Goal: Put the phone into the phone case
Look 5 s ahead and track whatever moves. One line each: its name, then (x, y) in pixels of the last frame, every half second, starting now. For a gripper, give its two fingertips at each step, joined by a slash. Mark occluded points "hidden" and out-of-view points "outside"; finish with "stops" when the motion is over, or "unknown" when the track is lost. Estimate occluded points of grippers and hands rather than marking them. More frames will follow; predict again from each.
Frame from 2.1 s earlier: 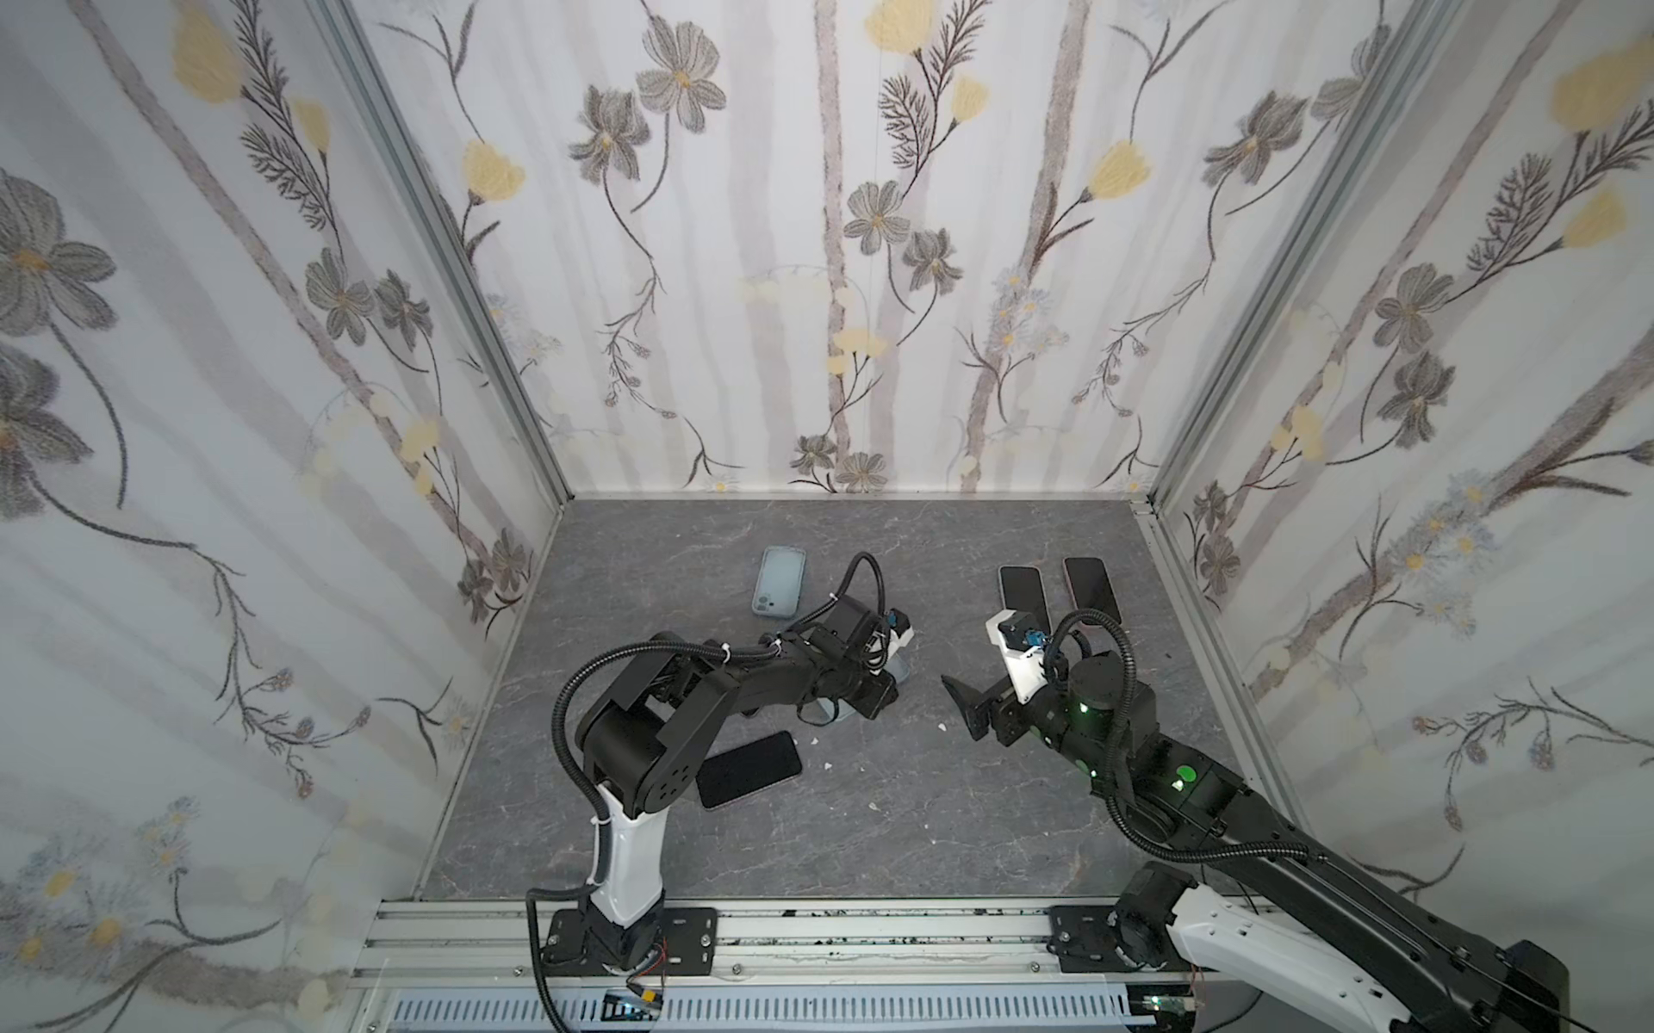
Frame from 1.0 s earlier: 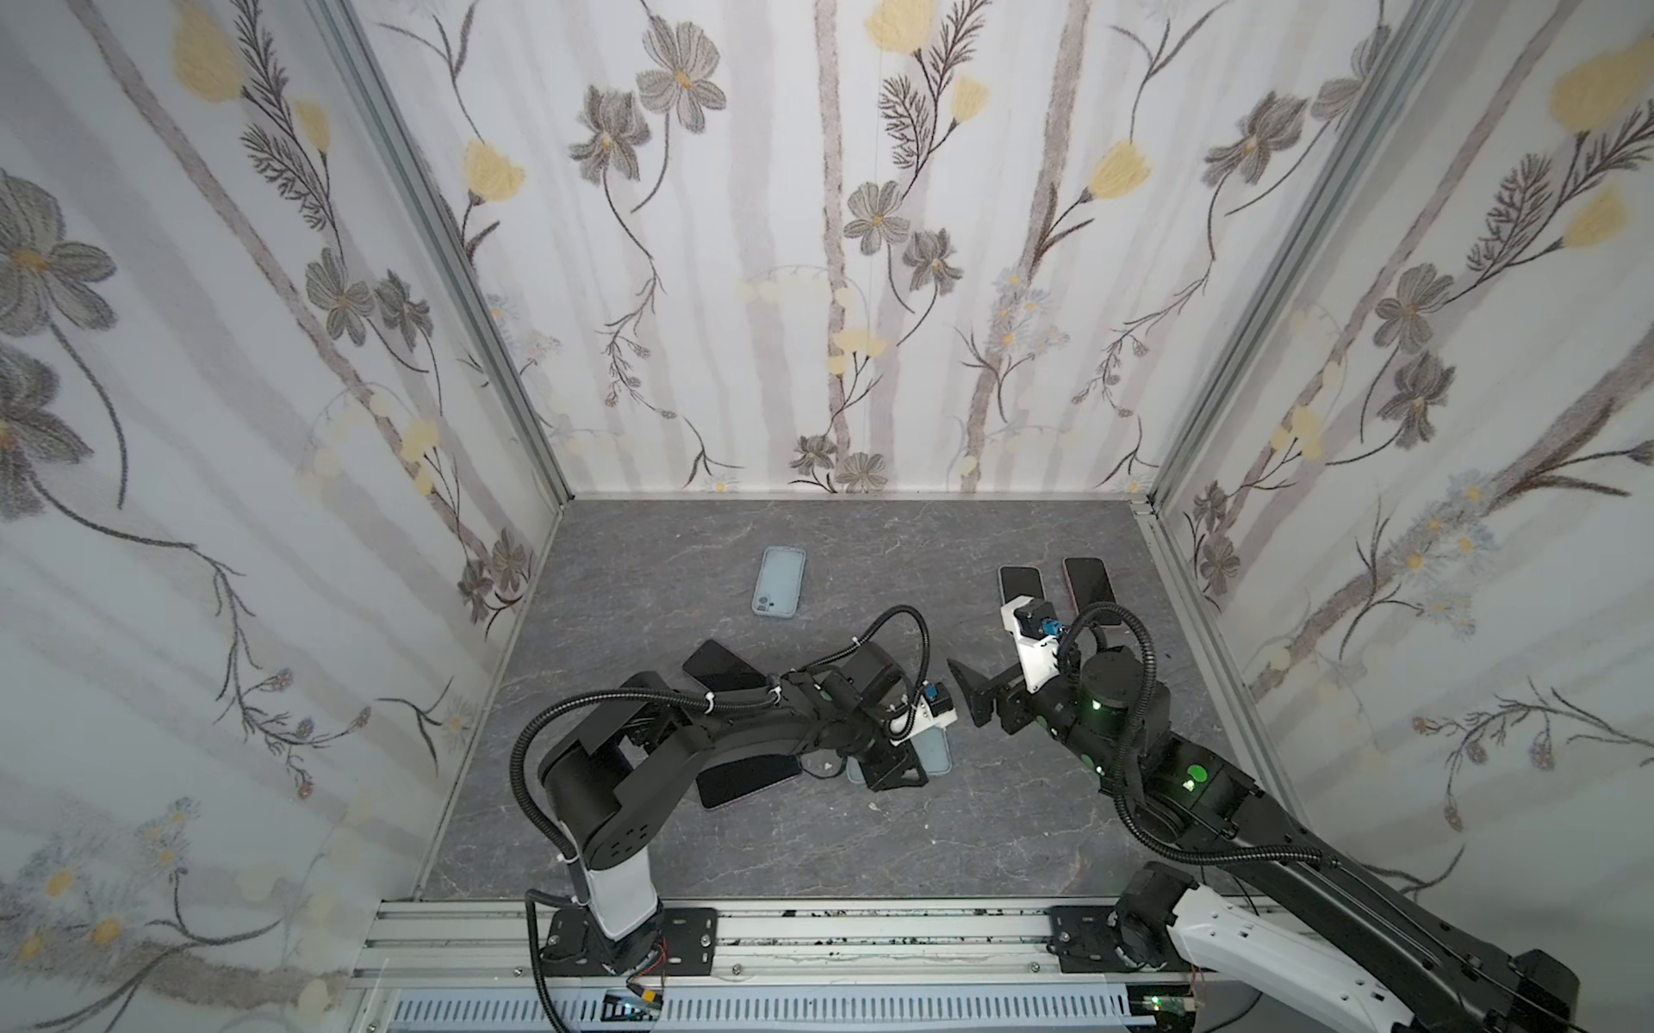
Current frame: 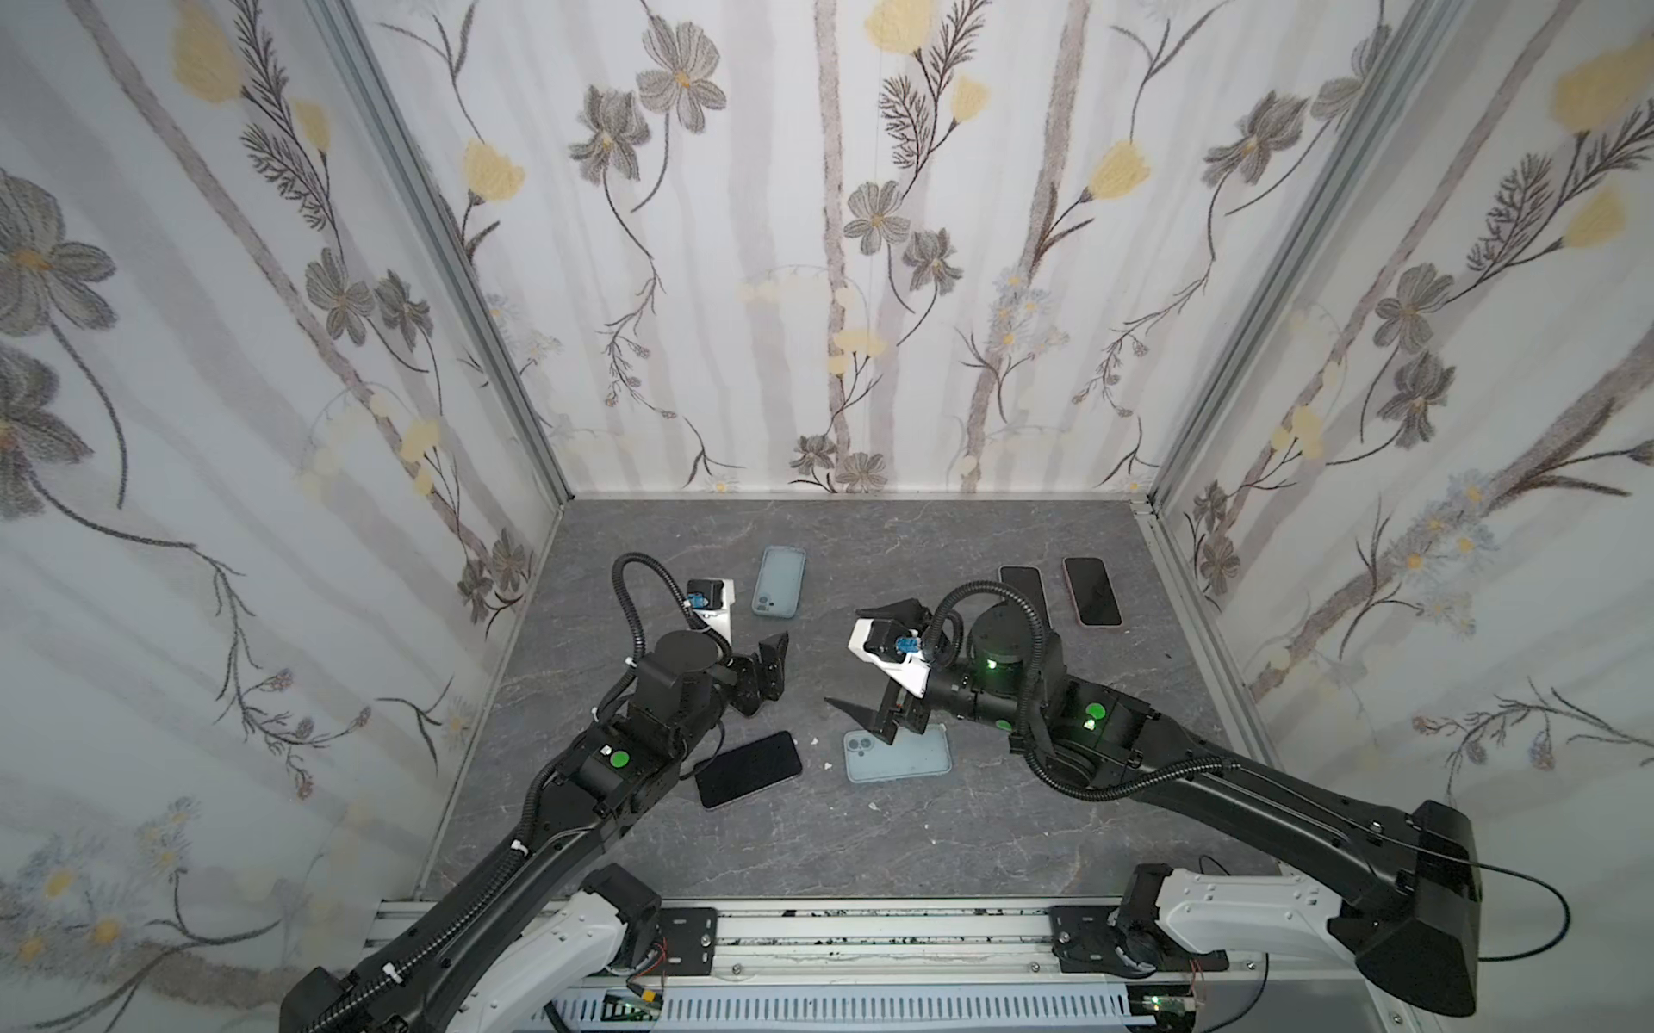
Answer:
robot's left gripper: (729, 628)/(786, 637) (665, 645)/(722, 633) (652, 676)/(709, 655) (619, 693)/(682, 665) (613, 693)/(676, 664) (616, 693)/(678, 664) (616, 692)/(678, 664) (616, 691)/(678, 663) (617, 690)/(679, 662) (618, 690)/(680, 662) (635, 692)/(695, 667)
robot's right gripper: (830, 700)/(858, 620) (795, 730)/(806, 648) (776, 766)/(771, 698) (764, 786)/(756, 720) (755, 794)/(743, 733) (761, 799)/(748, 740) (766, 800)/(753, 747) (765, 794)/(755, 749) (770, 788)/(762, 746) stops

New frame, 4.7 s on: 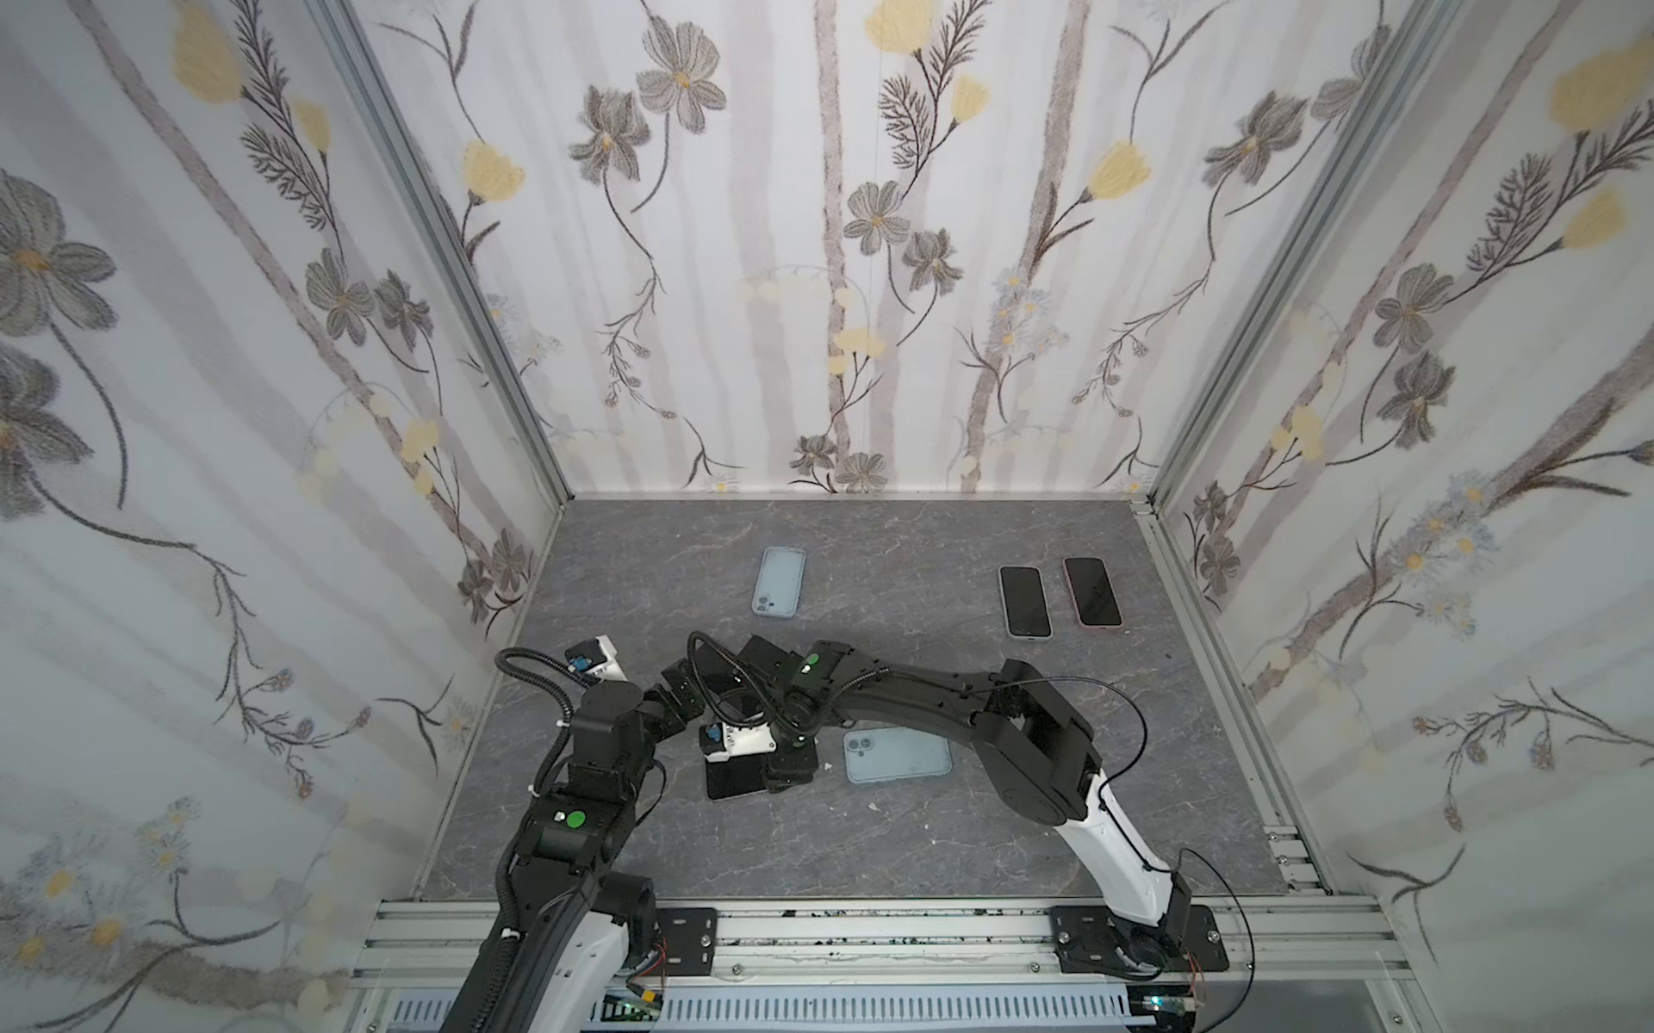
black phone: (757, 770) (765, 764) (809, 736) (847, 702) (850, 684) (852, 683) (850, 668) (846, 638) (843, 604) (840, 570) (842, 573)
robot's left gripper: (625, 691)/(687, 665) (641, 689)/(701, 665) (678, 670)/(733, 654) (772, 650)/(803, 647) (816, 665)/(831, 666) (824, 663)/(825, 663) (817, 656)/(818, 656) (794, 609)/(795, 609) (783, 571)/(784, 572) stops
robot's right gripper: (772, 788)/(766, 746) (778, 785)/(776, 741) (820, 767)/(825, 722) (855, 729)/(866, 685) (859, 714)/(872, 668) (860, 711)/(873, 665) (854, 712)/(875, 649) (861, 644)/(906, 585) (936, 561)/(962, 534) (900, 575)/(899, 561) (894, 582)/(894, 579)

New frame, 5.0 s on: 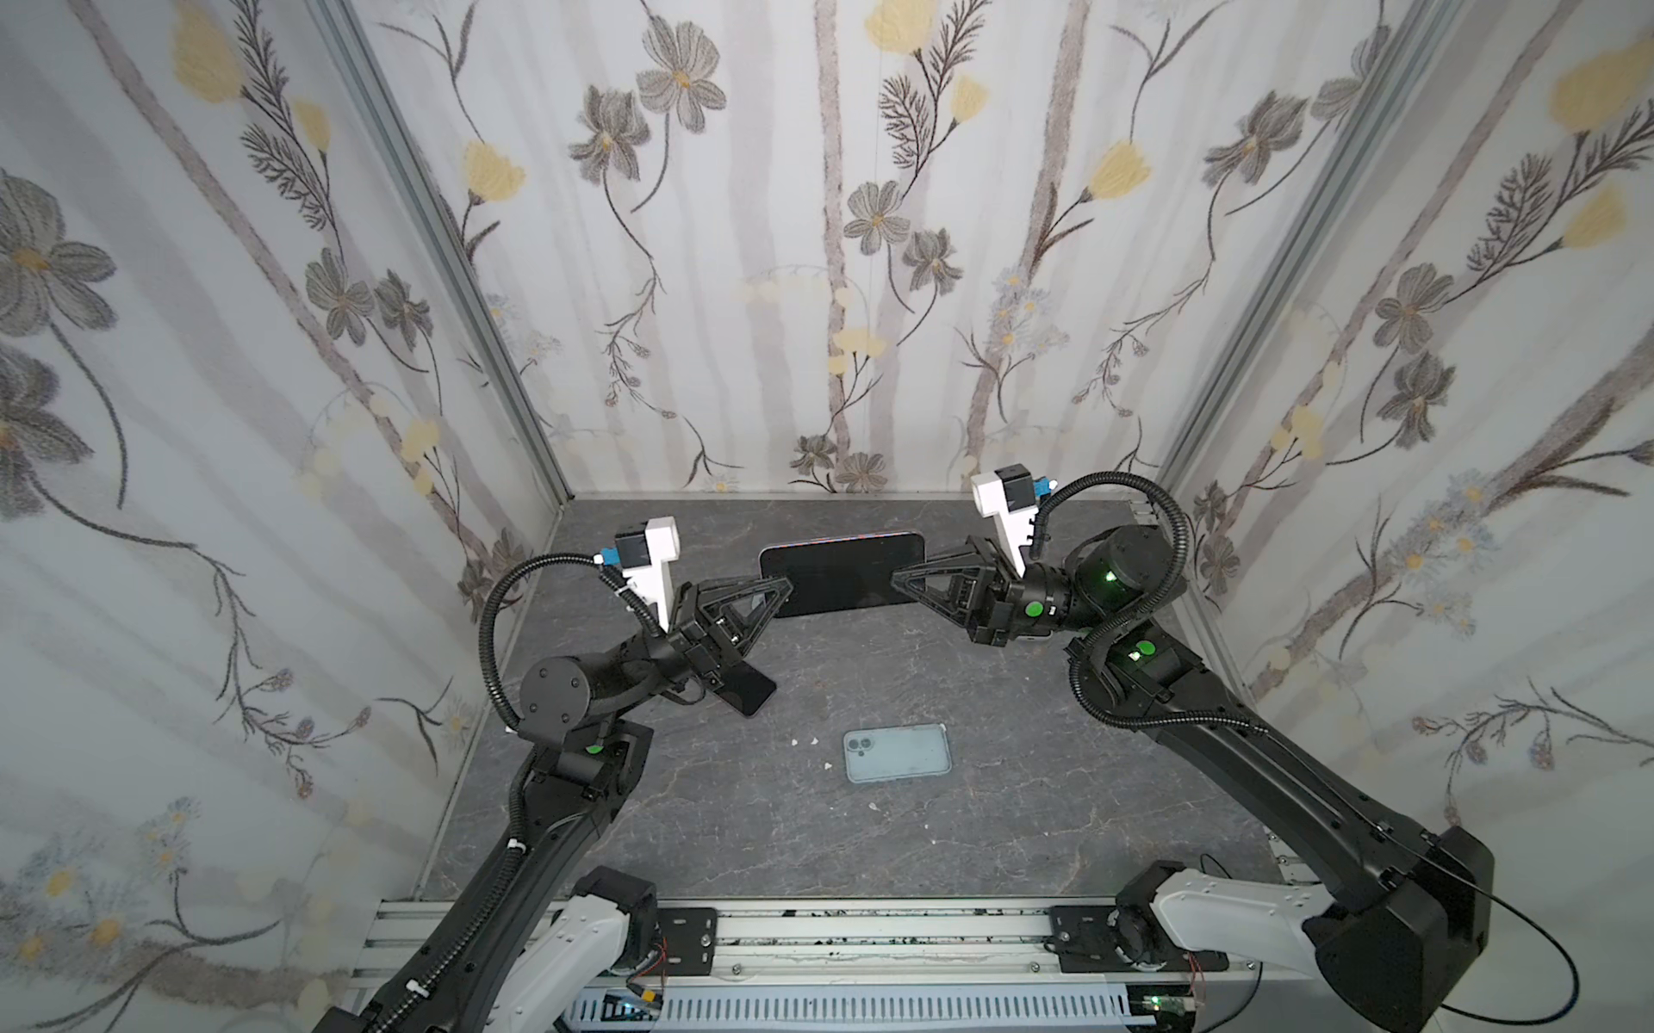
black phone: (843, 573) (850, 558) (926, 552) (961, 642) (932, 723) (912, 740) (905, 739) (900, 740) stops
robot's left gripper: (782, 580)/(782, 581) (752, 545)/(772, 586) (694, 580)/(745, 571) (747, 682)/(794, 670) (804, 729)/(852, 720) (819, 729)/(864, 720) (833, 743)/(863, 734) (843, 742)/(863, 736) (843, 751)/(856, 746) stops
robot's right gripper: (894, 582)/(894, 580) (901, 569)/(901, 567) (964, 546)/(966, 546) (985, 665)/(987, 666) (951, 729)/(953, 729) (927, 745)/(929, 746) (927, 737)/(929, 738) (920, 740)/(922, 741) (918, 743)/(919, 744) (919, 743)/(925, 745) (927, 738)/(943, 742)

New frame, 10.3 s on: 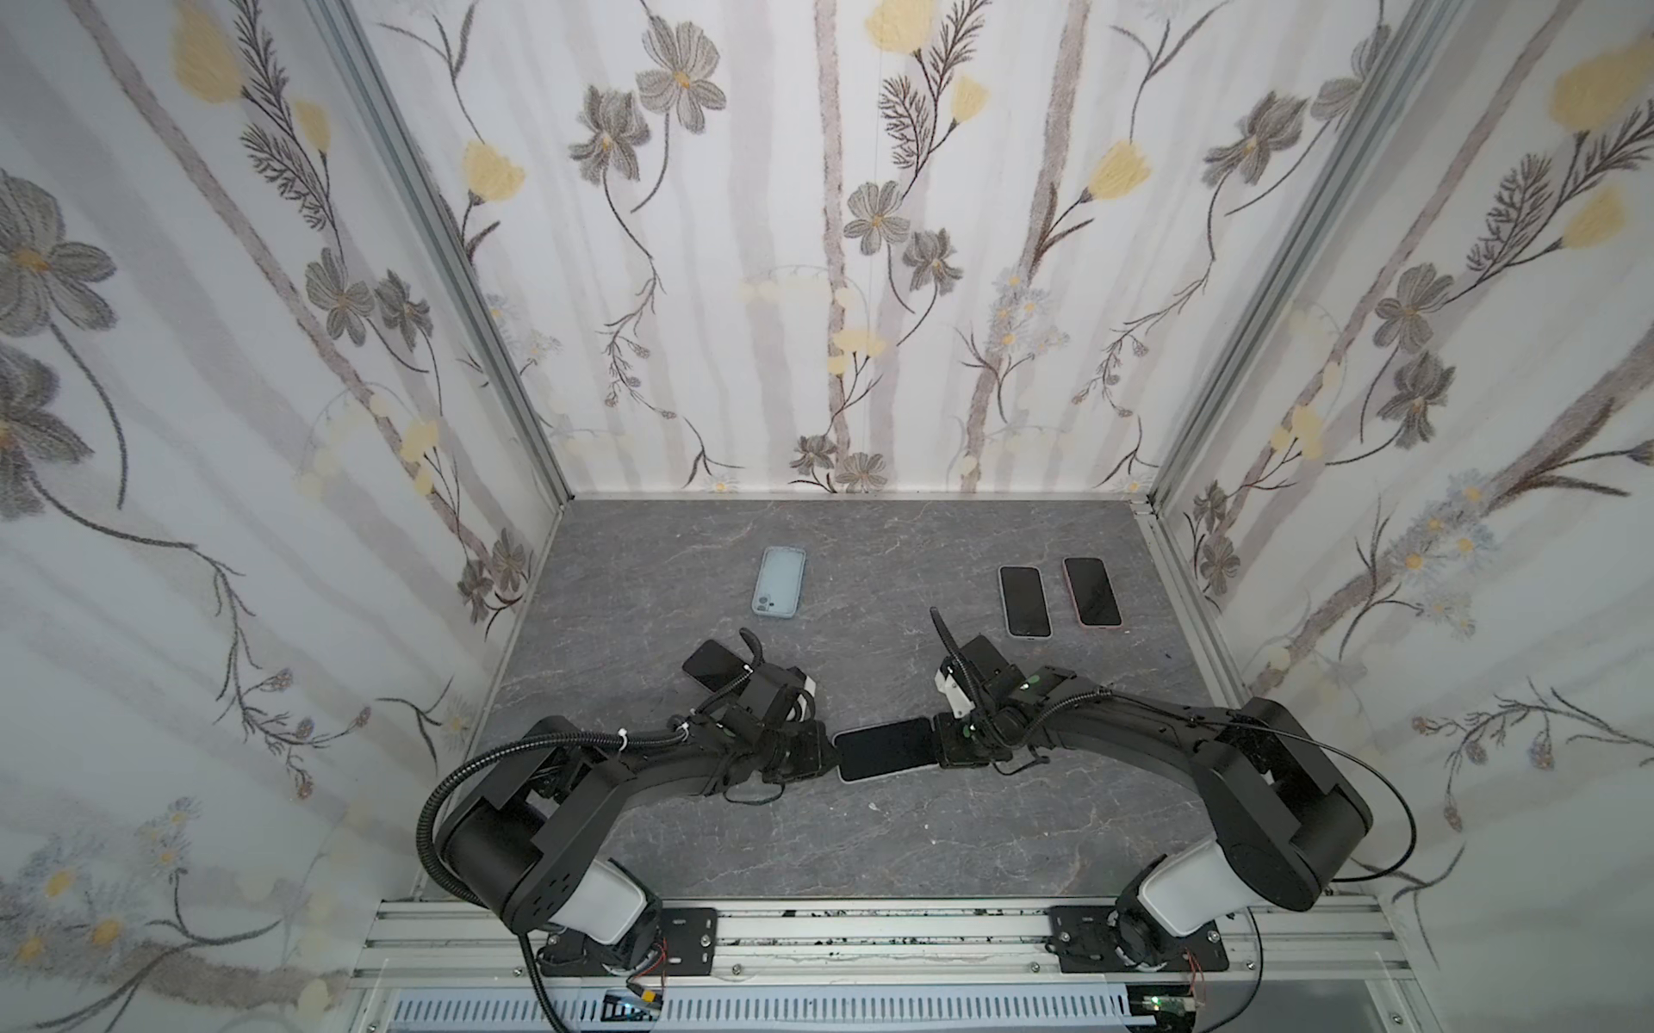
robot's right gripper: (940, 763)/(942, 763) (930, 737)/(938, 737) (922, 723)/(929, 722) (923, 720)/(932, 718) (927, 724)/(934, 723) (927, 731)/(932, 731) (927, 733)/(932, 732) (924, 731)/(931, 730) (925, 715)/(933, 713) (929, 728)/(932, 728) (931, 736)/(933, 736)

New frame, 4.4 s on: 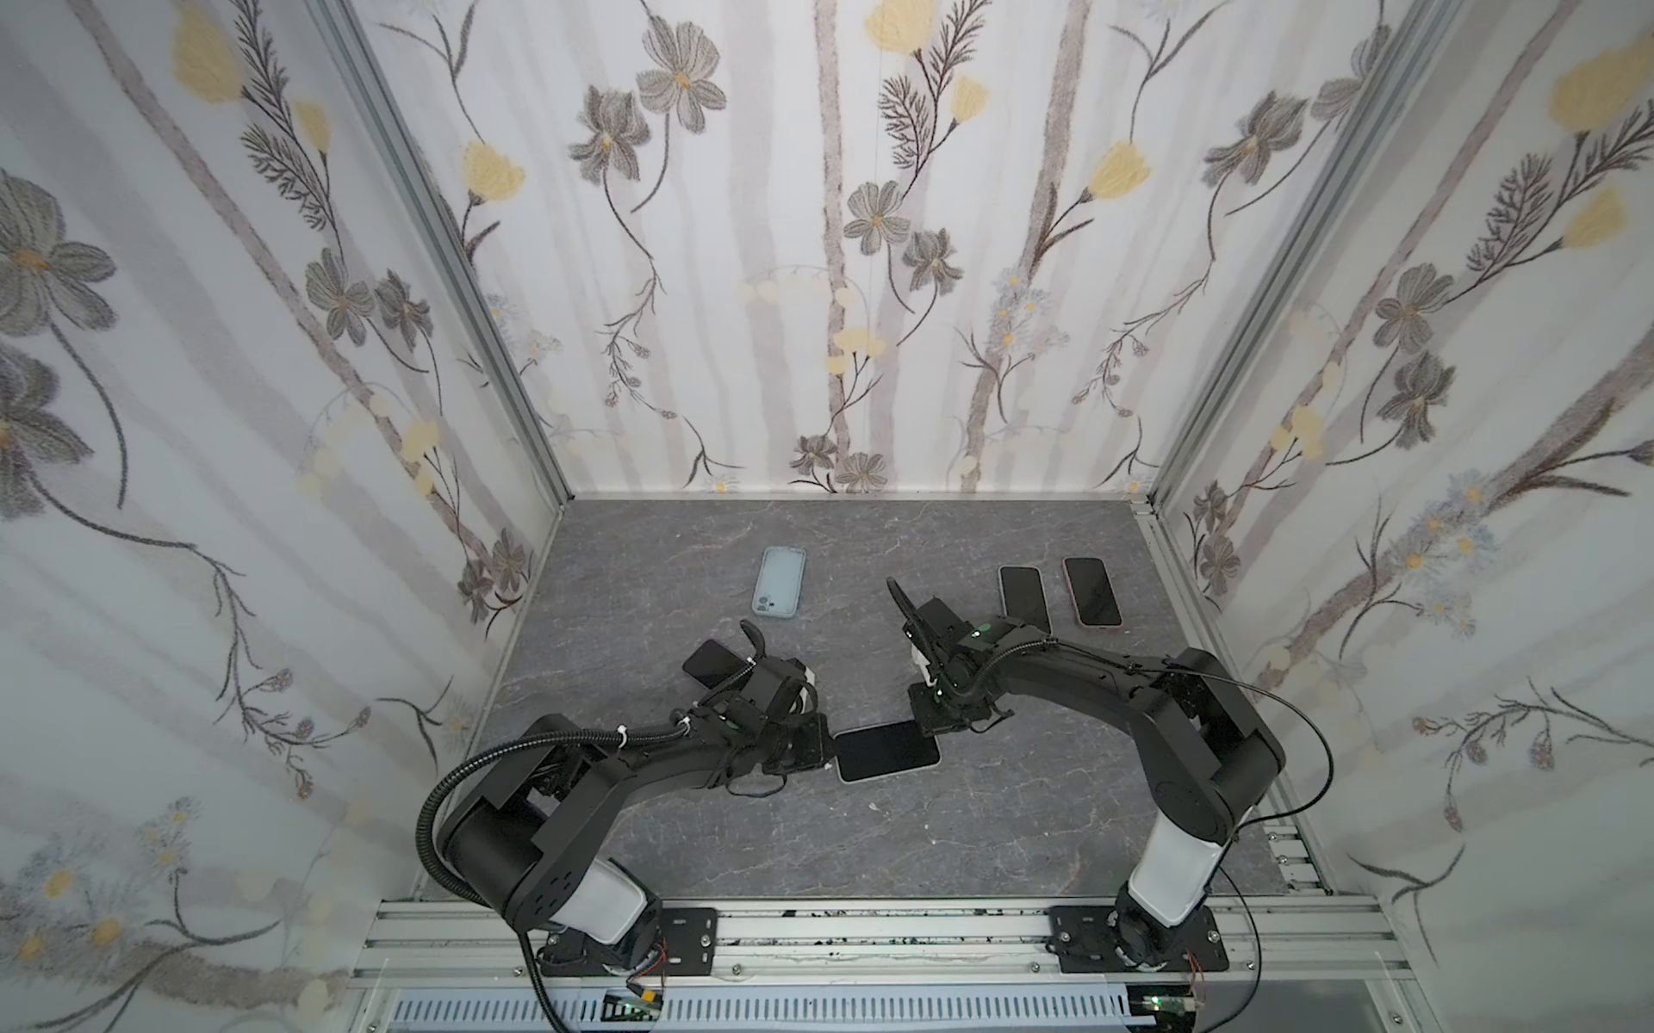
light blue phone case: (886, 749) (886, 749) (886, 749) (886, 749) (886, 749) (886, 749) (886, 749) (886, 749) (886, 749) (902, 724) (930, 649)
black phone: (886, 749) (886, 749) (886, 749) (886, 749) (886, 749) (886, 749) (886, 749) (886, 749) (886, 749) (902, 724) (930, 649)
robot's left gripper: (834, 748)/(838, 747) (833, 748)/(838, 748) (835, 744)/(839, 743) (834, 688)/(840, 687) (816, 642)/(825, 646) (790, 662)/(837, 712) (789, 708)/(819, 778) (792, 718)/(818, 789) (791, 714)/(817, 784) (788, 709)/(817, 778) (777, 696)/(812, 762)
robot's right gripper: (929, 728)/(933, 727) (931, 735)/(933, 734) (927, 728)/(931, 727) (917, 659)/(931, 653) (904, 636)/(928, 609) (892, 713)/(912, 649) (900, 746)/(903, 676) (884, 770)/(874, 705) (883, 781)/(874, 725) (886, 750)/(889, 708) (905, 643)/(936, 623)

